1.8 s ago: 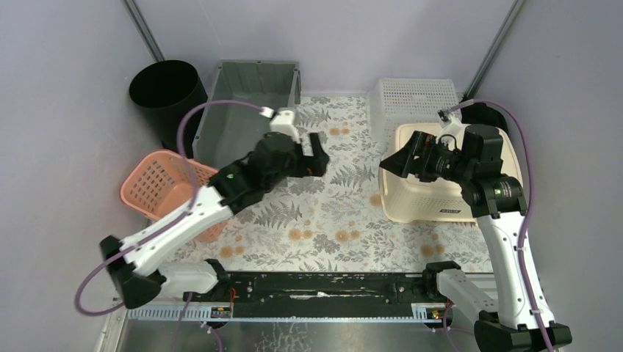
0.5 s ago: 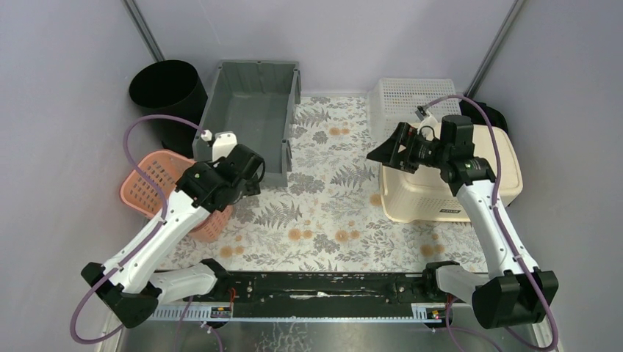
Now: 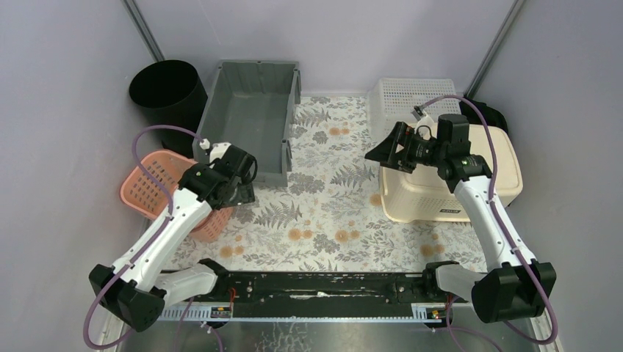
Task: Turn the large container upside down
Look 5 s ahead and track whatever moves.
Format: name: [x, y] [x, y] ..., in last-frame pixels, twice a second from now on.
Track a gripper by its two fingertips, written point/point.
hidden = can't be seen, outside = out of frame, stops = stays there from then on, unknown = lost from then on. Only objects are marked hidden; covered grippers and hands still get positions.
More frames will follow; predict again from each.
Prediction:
pink perforated basket: [178, 195] [184, 200] [191, 206] [210, 206] [233, 203] [265, 200] [296, 196] [321, 198] [346, 201] stops
left gripper: [252, 198]/[234, 205] [249, 203]/[235, 207] [246, 206]/[237, 209] [254, 195]/[246, 200] [265, 185]/[258, 191] [281, 182]/[276, 187] [297, 180]/[294, 183] [312, 180]/[309, 183] [325, 185]/[322, 188] [313, 188]/[310, 191] [299, 191]/[296, 194]
right gripper: [365, 156]/[368, 159] [364, 157]/[367, 161] [364, 158]/[367, 161] [364, 158]/[367, 161] [365, 156]/[368, 160] [369, 150]/[372, 154] [373, 144]/[376, 148] [377, 140]/[380, 144] stops

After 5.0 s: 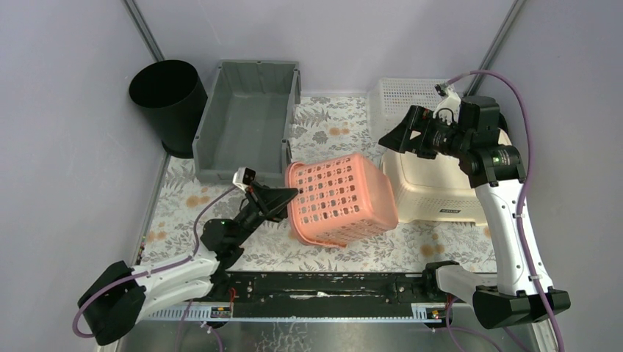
pink perforated basket: [342, 200] [342, 212] [334, 211] [340, 213] [353, 212] [356, 214] [351, 216] [344, 217] stops
left gripper: [299, 191]/[296, 193] [300, 200]/[297, 203] [289, 202]/[286, 206] [301, 201]/[297, 204] [319, 197]/[315, 200] [322, 199]/[318, 202] [316, 202]/[313, 205] [305, 205]/[302, 208] stops

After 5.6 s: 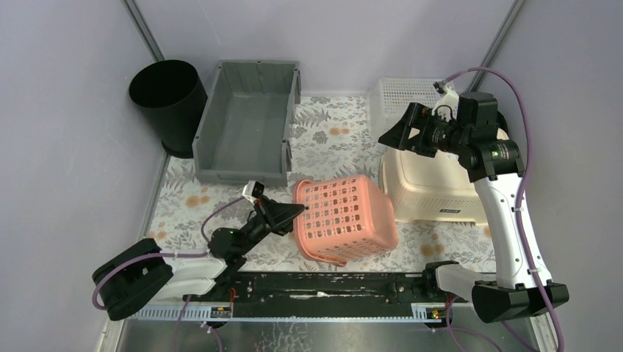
pink perforated basket: [346, 219] [341, 215] [345, 217] [352, 214] [352, 212] [350, 213] [344, 215] [338, 217] [348, 217] [365, 217] [367, 218]
left gripper: [306, 206]/[303, 209] [299, 204]/[296, 208] [306, 204]/[303, 207] [317, 200]/[314, 203] [315, 200]/[312, 203] [309, 202]/[306, 205] [303, 202]/[300, 206] [296, 202]/[294, 207] [299, 203]/[300, 210] [304, 205]/[310, 214] [307, 207]/[312, 217]
right gripper: [378, 140]/[382, 144] [378, 141]/[381, 145] [378, 140]/[381, 145] [378, 138]/[381, 143] [377, 137]/[381, 142] [377, 137]/[381, 141] [377, 137]/[381, 141] [377, 137]/[381, 141] [376, 138]/[379, 142] [374, 139]/[378, 143] [363, 150]/[369, 154]

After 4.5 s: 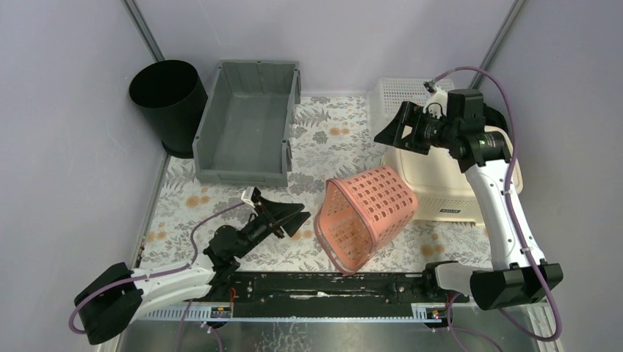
pink perforated basket: [366, 217] [367, 218] [367, 218] [367, 218] [366, 217] [367, 215] [369, 212] [343, 214] [306, 214] [304, 211] [302, 208]
left gripper: [305, 205]/[311, 214] [307, 207]/[312, 217] [307, 209]/[312, 221] [307, 215]/[306, 226] [307, 218]/[304, 229] [307, 218]/[304, 229] [308, 218]/[304, 229] [304, 204]/[299, 214] [295, 190]/[291, 197] [292, 188]/[288, 194] [289, 186]/[286, 192]
right gripper: [374, 139]/[378, 143] [363, 151]/[369, 154] [352, 163]/[361, 166] [325, 192]/[335, 199] [320, 199]/[329, 206] [323, 198]/[332, 203] [325, 197]/[335, 202] [324, 190]/[333, 194] [321, 185]/[328, 186] [329, 185]/[339, 184] [337, 186]/[349, 182]

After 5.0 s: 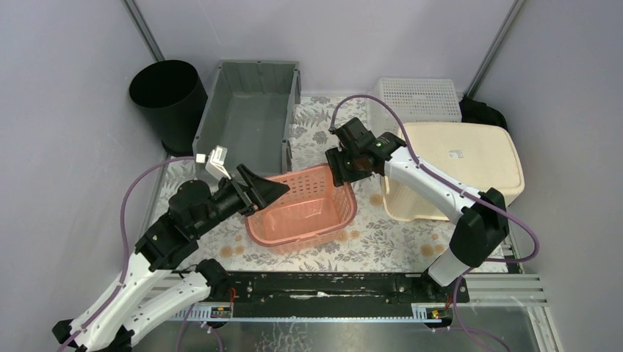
pink perforated basket: [302, 208] [302, 208] [301, 208] [301, 208] [301, 207] [285, 198] [234, 212] [204, 208] [183, 195] [190, 198] [216, 199]
left gripper: [289, 186]/[286, 192] [291, 175]/[288, 181] [264, 150]/[260, 157] [222, 160]/[223, 168] [204, 165]/[204, 176] [200, 163]/[199, 173] [180, 151]/[175, 164] [184, 146]/[180, 160] [199, 143]/[198, 157] [224, 143]/[229, 153] [232, 145]/[239, 154]
right gripper: [337, 186]/[349, 182] [335, 181]/[352, 175] [291, 199]/[311, 191] [247, 219]/[267, 212] [240, 232]/[255, 224] [238, 224]/[245, 221] [203, 209]/[210, 210] [195, 192]/[200, 196] [199, 175]/[202, 179] [214, 182]/[217, 185] [243, 191]/[246, 195]

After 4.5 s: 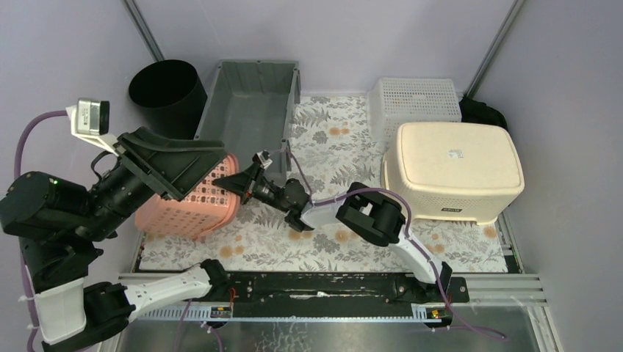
pink perforated basket: [188, 197] [214, 199] [240, 201] [268, 203] [295, 206] [308, 201] [310, 193] [315, 185] [326, 177] [337, 172] [337, 172]
large cream container: [453, 172] [453, 172] [453, 172] [453, 172] [456, 174] [463, 179] stops
left gripper: [223, 143]/[228, 153] [231, 145]/[238, 153] [240, 146]/[249, 154] [260, 154]/[267, 161] [288, 171]/[288, 177] [298, 183]/[296, 188] [307, 188]/[304, 192] [316, 191]/[312, 195] [322, 191]/[320, 196] [330, 176]/[327, 180] [319, 167]/[317, 172]
right gripper: [212, 181]/[215, 185] [241, 190]/[244, 194] [269, 199]/[272, 203] [300, 208]/[303, 213] [325, 216]/[329, 220] [332, 217]/[340, 223] [326, 217]/[342, 225] [325, 220]/[347, 230] [336, 229]/[357, 241] [341, 221]/[366, 228] [342, 182]/[366, 187]

